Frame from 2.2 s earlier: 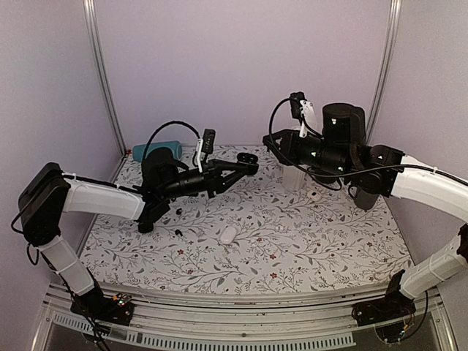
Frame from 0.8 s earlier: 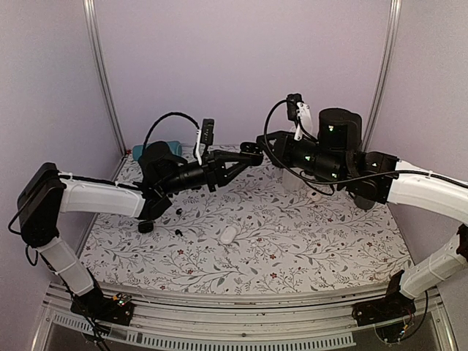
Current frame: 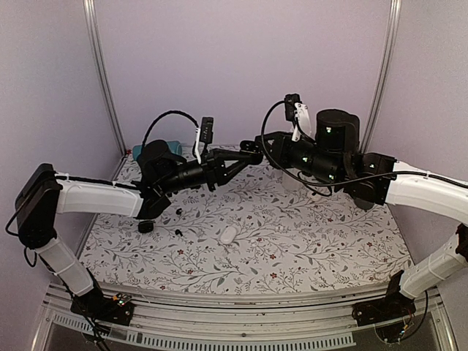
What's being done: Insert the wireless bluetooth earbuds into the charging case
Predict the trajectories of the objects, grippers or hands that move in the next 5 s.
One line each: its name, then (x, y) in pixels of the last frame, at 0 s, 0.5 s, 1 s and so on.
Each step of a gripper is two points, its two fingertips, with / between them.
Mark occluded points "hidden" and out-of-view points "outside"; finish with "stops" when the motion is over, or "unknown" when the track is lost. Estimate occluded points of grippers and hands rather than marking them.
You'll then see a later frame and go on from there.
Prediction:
black charging case: (252, 152) (251, 152) (251, 152) (250, 151) (249, 150) (248, 149) (248, 147) (246, 143) (244, 141) (249, 150) (253, 159)
robot's left gripper: (248, 157)/(250, 159) (247, 156)/(249, 158) (247, 156)/(249, 159) (246, 155)/(248, 157) (245, 153)/(247, 156) (245, 152)/(247, 155) (244, 151)/(247, 154) (242, 147)/(245, 150) (241, 145)/(243, 148) (246, 162)/(246, 167) (249, 162)/(248, 167)
robot's right gripper: (257, 140)/(261, 140) (256, 140)/(260, 140) (256, 141)/(260, 141) (254, 140)/(258, 140) (254, 140)/(258, 140) (253, 139)/(258, 139) (254, 141)/(259, 141) (247, 144)/(258, 144) (256, 138)/(272, 139) (268, 132)/(277, 136) (256, 152)/(261, 152)

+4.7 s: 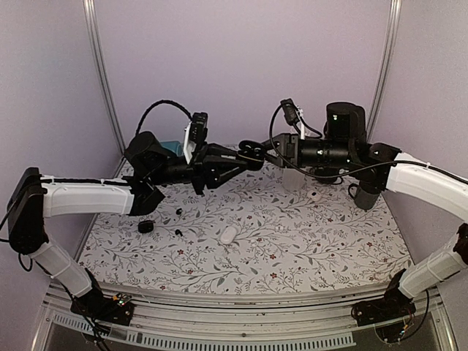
black charging case: (252, 155) (254, 162) (254, 159) (256, 157) (261, 159) (279, 171) (311, 193) (321, 212) (322, 214) stops
robot's left gripper: (247, 159)/(246, 164) (250, 163)/(249, 168) (250, 160)/(249, 164) (253, 159)/(252, 162) (254, 156)/(252, 162) (239, 150)/(244, 161) (236, 147)/(242, 160) (234, 147)/(241, 160) stops
robot's right gripper: (254, 150)/(261, 151) (259, 150)/(263, 149) (262, 157)/(265, 155) (260, 158)/(262, 157) (260, 160)/(262, 159) (281, 168)/(285, 169) (311, 190)/(315, 192) (323, 208)/(327, 211) (323, 209)/(330, 215) (321, 206)/(338, 218) (311, 187)/(331, 197)

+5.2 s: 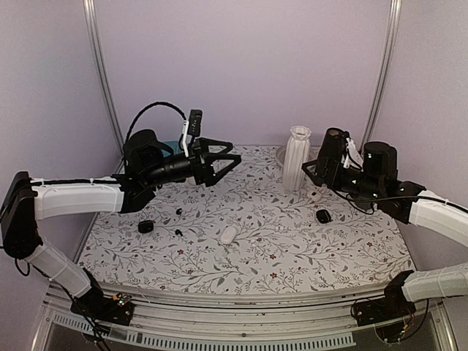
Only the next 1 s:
robot's right gripper: (303, 166)/(323, 172) (312, 142)/(329, 146) (313, 141)/(330, 145)

